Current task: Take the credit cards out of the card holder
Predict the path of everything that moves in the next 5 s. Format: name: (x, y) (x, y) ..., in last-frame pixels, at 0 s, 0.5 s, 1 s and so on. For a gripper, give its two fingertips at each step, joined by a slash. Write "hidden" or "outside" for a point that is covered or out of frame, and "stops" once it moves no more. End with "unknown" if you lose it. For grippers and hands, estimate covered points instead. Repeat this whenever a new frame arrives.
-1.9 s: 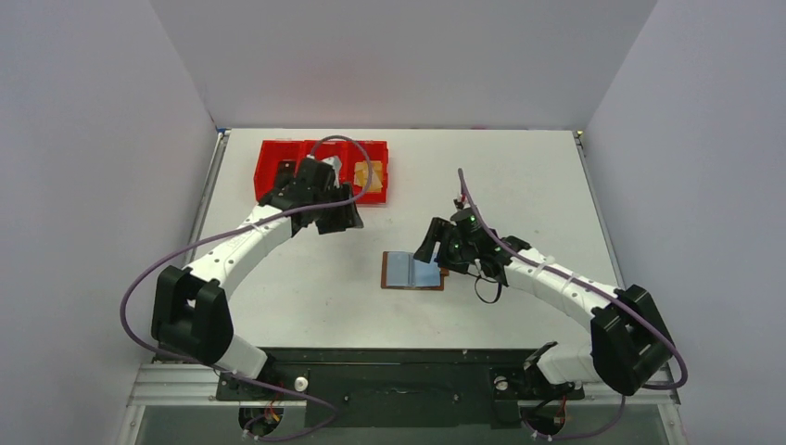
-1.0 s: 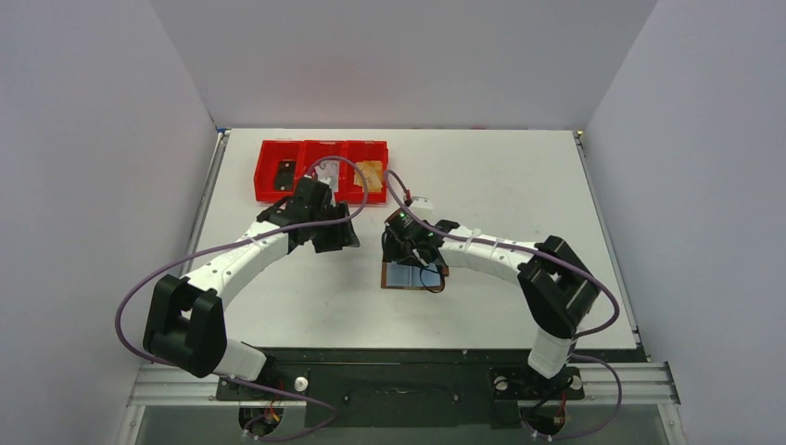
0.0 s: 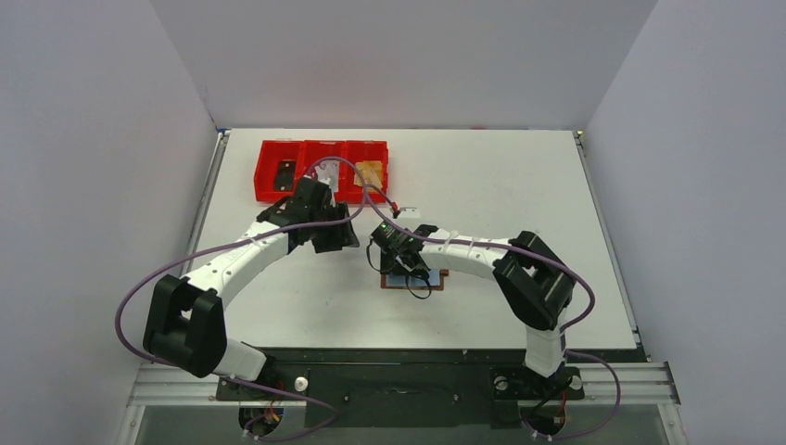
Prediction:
brown card holder: (413, 272) (405, 268) (403, 267) (402, 267) (402, 267) (402, 267) (403, 267) (406, 268) (406, 269) (397, 274) (397, 274)
robot's left gripper: (342, 247)/(358, 243) (347, 252)/(362, 248) (357, 259)/(371, 256) (373, 267)/(377, 266) (379, 271)/(381, 271) (383, 270)/(385, 269) (388, 269)/(390, 269) (389, 269)/(391, 269) (389, 265)/(391, 264) (397, 269)/(399, 268) (404, 267)/(406, 267)
robot's right gripper: (390, 270)/(410, 270) (397, 267)/(404, 267) (402, 267)/(404, 267) (399, 267)/(401, 267) (399, 266)/(401, 267) (399, 266)/(400, 267) (398, 265)/(401, 266) (400, 262)/(412, 265) (410, 248)/(423, 252) (419, 249)/(431, 253) (427, 254)/(440, 257)

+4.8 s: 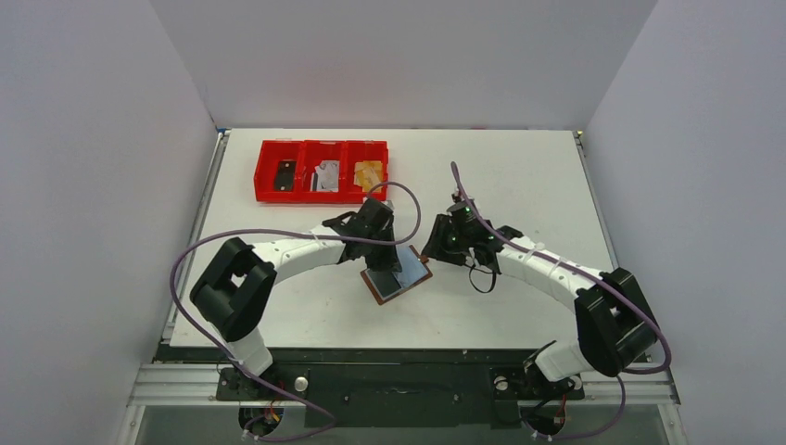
robot's left gripper: (400, 269)/(402, 269) (405, 266)/(415, 265) (410, 260)/(426, 258) (390, 251)/(407, 247) (361, 268)/(369, 265) (361, 275)/(364, 274) (363, 277)/(366, 276) (365, 276)/(367, 275) (365, 275)/(367, 274) stops
robot's right gripper: (424, 253)/(436, 256) (430, 256)/(442, 259) (434, 255)/(446, 258) (428, 254)/(442, 256) (390, 262)/(403, 261) (383, 272)/(395, 271) (385, 280)/(398, 279) (380, 282)/(392, 282) (378, 274)/(391, 276) stops

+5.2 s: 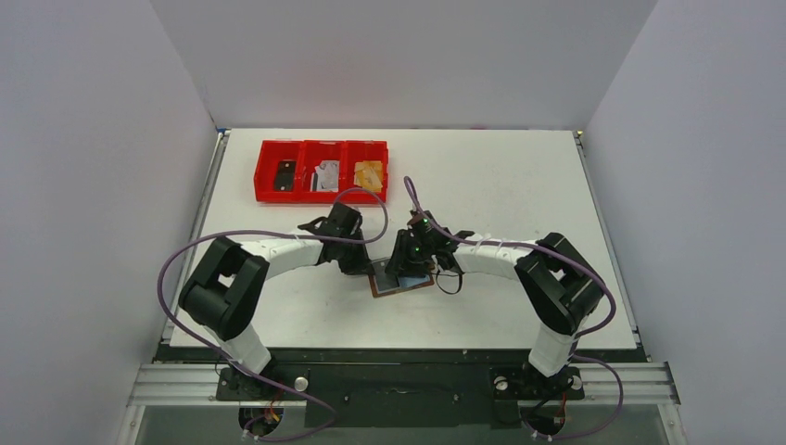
robot's right gripper: (387, 271)/(399, 273) (388, 271)/(397, 274) (391, 269)/(397, 273) (394, 270)/(397, 272) (397, 271)/(398, 272) (398, 271)/(399, 272) (402, 269)/(403, 270) (403, 269)/(404, 270) (402, 269)/(404, 270) (401, 270)/(402, 271) (408, 270)/(410, 271)

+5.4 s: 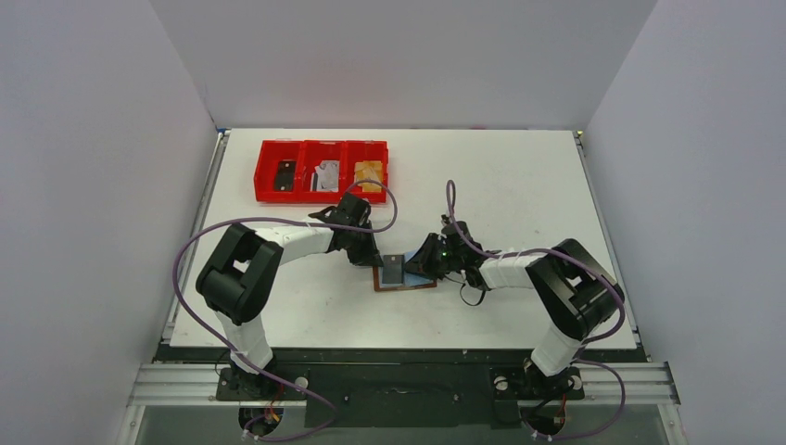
black credit card: (393, 269) (393, 269) (394, 269) (399, 270) (405, 270) (411, 270) (415, 267) (416, 265) (414, 259) (409, 246) (406, 241)
robot's left gripper: (380, 265)/(382, 264) (380, 265)/(382, 265) (380, 265)/(382, 265) (381, 265)/(383, 264) (381, 265)/(383, 264) (381, 264)/(383, 264) (380, 264)/(381, 263) (368, 265)/(381, 262) (383, 254)/(395, 250) (393, 251)/(402, 245) (402, 243)/(408, 239)
robot's right gripper: (404, 266)/(407, 268) (401, 266)/(403, 268) (402, 266)/(403, 268) (410, 267)/(412, 268) (414, 267)/(416, 268) (420, 266)/(422, 267) (424, 263)/(426, 263) (425, 261)/(426, 262) (422, 255)/(424, 256) (419, 242)/(420, 243) (415, 235)/(416, 237)

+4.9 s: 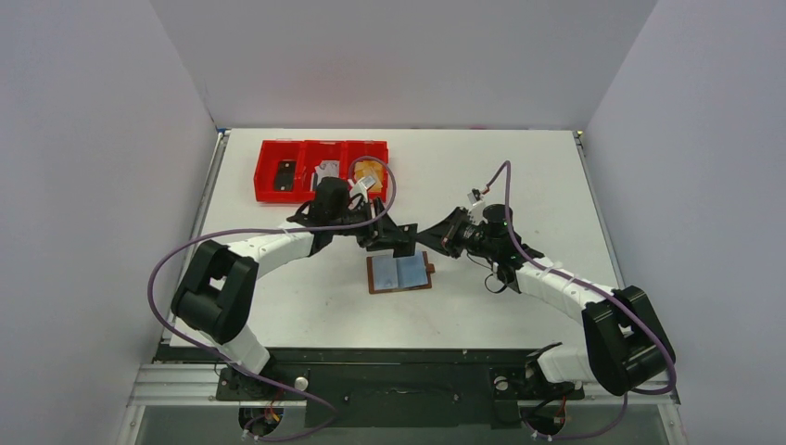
black credit card: (405, 241) (408, 240) (382, 229) (329, 199) (285, 175) (285, 175) (285, 175) (285, 176) (285, 176) hidden (285, 176)
robot's left gripper: (401, 244)/(408, 239) (405, 239)/(406, 238) (402, 241)/(403, 240) (362, 208)/(363, 207) (292, 160)/(294, 159) (266, 159)/(267, 158) (273, 167)/(277, 165) (271, 168)/(284, 165) (288, 157)/(303, 153) (322, 213)/(337, 210) (341, 257)/(355, 254)
robot's right gripper: (415, 236)/(416, 237) (417, 239)/(420, 242) (420, 231)/(436, 243) (429, 240)/(448, 251) (430, 242)/(450, 252) (432, 244)/(453, 254) (433, 241)/(453, 251) (433, 241)/(454, 251) (430, 248)/(452, 257) (426, 260)/(449, 266) (423, 268)/(447, 273)

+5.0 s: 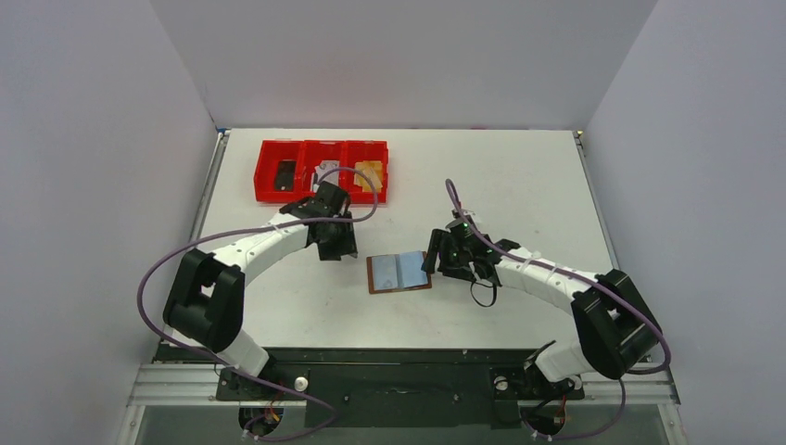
robot's left gripper: (341, 258)/(355, 254) (354, 271)/(367, 267) (357, 272)/(370, 268) (361, 276)/(374, 272) (365, 274)/(372, 272) (375, 264)/(379, 263) (391, 259)/(398, 256) (398, 262)/(410, 259) (399, 264)/(416, 258) (405, 251)/(423, 246) (407, 251)/(425, 246)
robot's right gripper: (423, 268)/(447, 273) (415, 271)/(439, 274) (416, 270)/(431, 272) (420, 271)/(427, 272) (424, 270)/(428, 271) (422, 272)/(424, 272) (420, 273)/(422, 274) (419, 273)/(422, 274) (419, 269)/(429, 270) (427, 259)/(438, 261) (432, 253)/(445, 255)

